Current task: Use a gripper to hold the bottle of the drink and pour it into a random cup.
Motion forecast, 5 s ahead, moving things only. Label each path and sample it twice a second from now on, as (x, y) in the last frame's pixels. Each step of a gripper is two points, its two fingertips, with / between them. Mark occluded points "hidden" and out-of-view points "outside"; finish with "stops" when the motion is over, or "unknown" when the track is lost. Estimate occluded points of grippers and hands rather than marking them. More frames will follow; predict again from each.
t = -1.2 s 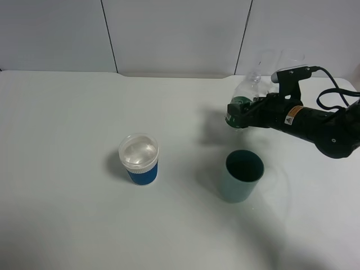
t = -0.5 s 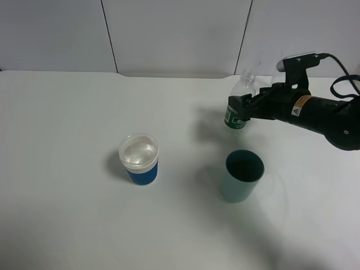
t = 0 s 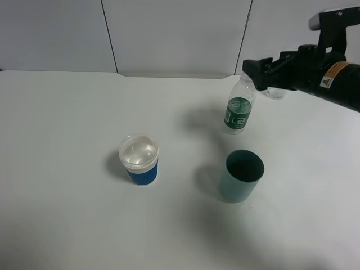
black gripper: (245, 67)/(263, 61) (290, 29)/(316, 20) outside outside outside outside outside outside outside outside outside

